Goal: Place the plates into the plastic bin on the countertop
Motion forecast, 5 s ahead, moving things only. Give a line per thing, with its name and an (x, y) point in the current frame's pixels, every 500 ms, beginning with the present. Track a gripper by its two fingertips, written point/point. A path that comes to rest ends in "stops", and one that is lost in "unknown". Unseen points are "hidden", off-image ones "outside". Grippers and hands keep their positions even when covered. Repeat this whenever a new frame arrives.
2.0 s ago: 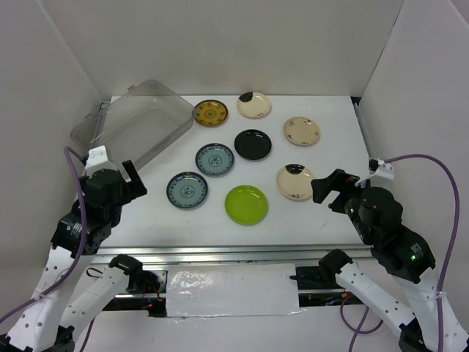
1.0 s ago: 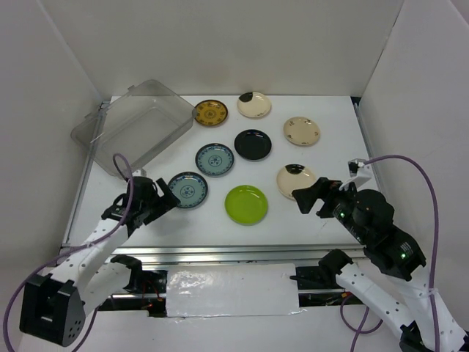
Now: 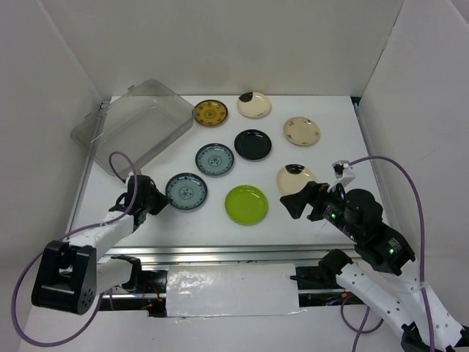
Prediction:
blue patterned plate: (186, 191) (165, 157) (142, 125) hidden (141, 136) stops
lime green plate: (246, 205) (246, 205) (246, 205) (246, 205) (246, 205) (254, 205) (213, 162) (149, 128) (140, 133) stops
robot's left gripper: (169, 199)/(169, 199) (142, 135)/(142, 135) (127, 137)/(127, 136) (143, 123)/(161, 107) (214, 206)/(234, 204) (233, 206)/(238, 204) (203, 178)/(203, 178) (119, 124)/(119, 124) (123, 142)/(136, 125) (182, 177)/(198, 164) (192, 171)/(202, 161)
robot's right gripper: (281, 197)/(302, 195) (279, 195)/(300, 193) (268, 193)/(288, 191) (263, 194)/(282, 191) (271, 195)/(289, 192) (270, 198)/(287, 195) (268, 197)/(286, 195) (256, 195)/(275, 193) (259, 186)/(279, 186) (273, 180)/(288, 187) (278, 179)/(291, 185)

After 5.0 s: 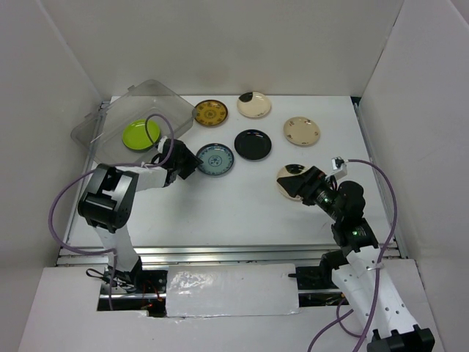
blue patterned plate: (215, 159) (209, 159) (150, 109) (136, 123) (141, 134) stops
cream plate with black patch: (297, 182) (297, 182) (297, 182) (297, 182) (297, 182) (297, 182) (285, 182) (263, 181) (245, 178) (189, 149) (148, 132)
robot's left gripper: (193, 169)/(201, 161) (194, 164)/(194, 164) (135, 112)/(135, 112) (121, 136)/(123, 132) (155, 126)/(173, 110) (207, 180)/(228, 175) (203, 186)/(224, 181) (219, 175)/(238, 171) (233, 172)/(233, 172) (134, 137)/(134, 137) (116, 127)/(119, 121)
robot's right gripper: (279, 178)/(292, 185) (282, 178)/(294, 184) (281, 177)/(292, 185) (279, 177)/(291, 185) (293, 165)/(307, 178) (316, 179)/(325, 197) (311, 186)/(312, 188) (284, 179)/(284, 179) (266, 181)/(266, 181) (266, 154)/(281, 167) (264, 155)/(278, 168)

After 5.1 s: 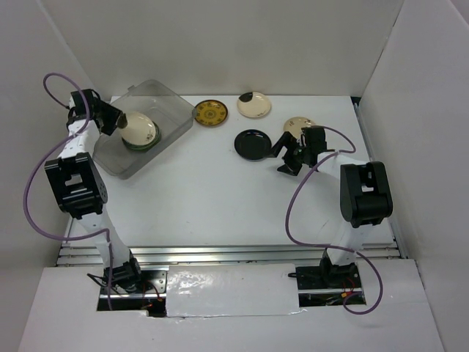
black plate: (253, 144) (253, 144) (248, 148) (234, 159) (218, 158) (163, 133) (137, 125) (139, 131) (139, 131) (139, 131) hidden
cream floral plate: (302, 131) (302, 131) (302, 131) (302, 131) (302, 131) (302, 131) (302, 131) (302, 131) (301, 131) (291, 130) (251, 135)
robot's left gripper: (117, 126)/(122, 114) (125, 143)/(139, 124) (145, 162)/(165, 148) (189, 161)/(208, 154) (212, 157)/(212, 157) (126, 135)/(126, 135) (117, 134)/(124, 120) (127, 144)/(141, 125) (175, 167)/(196, 161) (162, 167)/(184, 160) (187, 149)/(205, 141)
robot's right gripper: (265, 155)/(278, 168) (265, 148)/(278, 161) (265, 150)/(266, 151) (255, 162)/(255, 162) (247, 163)/(248, 164) (256, 167)/(268, 177) (261, 169)/(272, 177) (292, 155)/(301, 173) (312, 130)/(316, 147) (311, 139)/(311, 139) (250, 138)/(250, 138)

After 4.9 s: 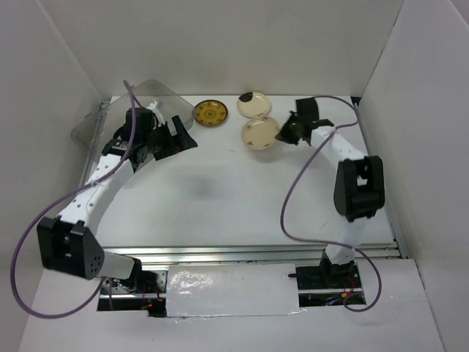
cream floral plate: (261, 133) (222, 140) (144, 137) (136, 131) stops
cream plate with black patch: (254, 105) (254, 105) (254, 105) (254, 105) (254, 105) (254, 105) (251, 104) (252, 103) (254, 110) (255, 118) (256, 124)
robot's left gripper: (177, 152)/(197, 144) (202, 144)/(202, 144) (130, 147)/(130, 147) (122, 141)/(130, 122) (142, 160)/(158, 144) (138, 173)/(158, 159) (144, 175)/(163, 163) (146, 174)/(165, 162) stops
robot's right gripper: (279, 138)/(279, 138) (239, 144)/(239, 144) (243, 152)/(256, 162) (242, 158)/(254, 167) (252, 122)/(261, 138) (263, 106)/(268, 121) (262, 113)/(263, 115) (262, 117)/(262, 117) (265, 125)/(265, 125) (263, 121)/(266, 127) (265, 126)/(265, 126)

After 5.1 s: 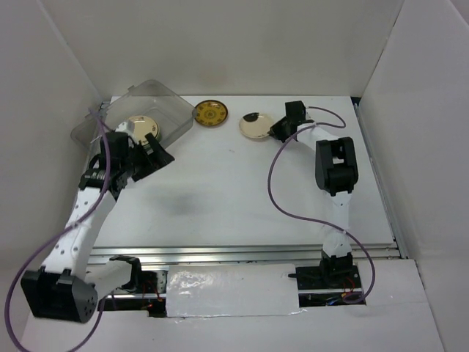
cream plate with black patch: (256, 125) (235, 131) (204, 145) (143, 132) (136, 131) stops
robot's left gripper: (154, 168)/(173, 157) (206, 142)/(223, 136) (184, 139)/(184, 139) (114, 125)/(114, 125) (112, 128)/(120, 108) (130, 152)/(144, 133) (141, 168)/(160, 156) (154, 173)/(173, 162) (205, 146)/(225, 139) (228, 122)/(248, 125) (229, 117)/(239, 132)
robot's right gripper: (269, 133)/(269, 133) (253, 144)/(253, 144) (245, 150)/(260, 158) (251, 176)/(264, 185) (252, 175)/(265, 179) (236, 147)/(248, 160) (223, 108)/(232, 123) (224, 113)/(232, 129) (282, 139)/(292, 159) (295, 152)/(306, 168) (295, 161)/(307, 173)

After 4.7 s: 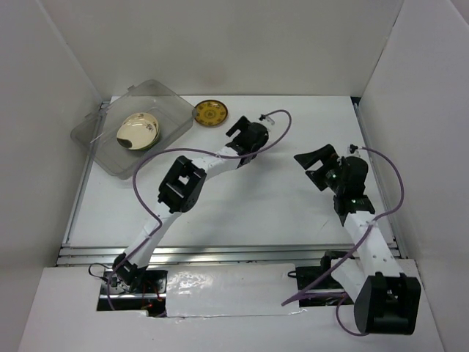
yellow patterned plate: (210, 113) (210, 113) (208, 112) (205, 108) (212, 115) (240, 106) (173, 97) (135, 113) (137, 129) stops
robot's left gripper: (231, 129)/(246, 141) (221, 111)/(231, 125) (211, 106)/(222, 119) (216, 118)/(217, 120) (220, 125)/(220, 125) (259, 126)/(259, 126) (179, 81)/(179, 81) (146, 108)/(146, 108) (150, 119)/(150, 119) (151, 117)/(151, 117) (158, 117)/(158, 117)
robot's right gripper: (297, 156)/(307, 171) (292, 167)/(305, 179) (295, 169)/(308, 182) (296, 170)/(308, 182) (297, 167)/(310, 179) (300, 163)/(314, 174) (298, 160)/(311, 169) (292, 163)/(305, 170) (289, 162)/(303, 169) (285, 162)/(299, 168) (282, 162)/(296, 168)

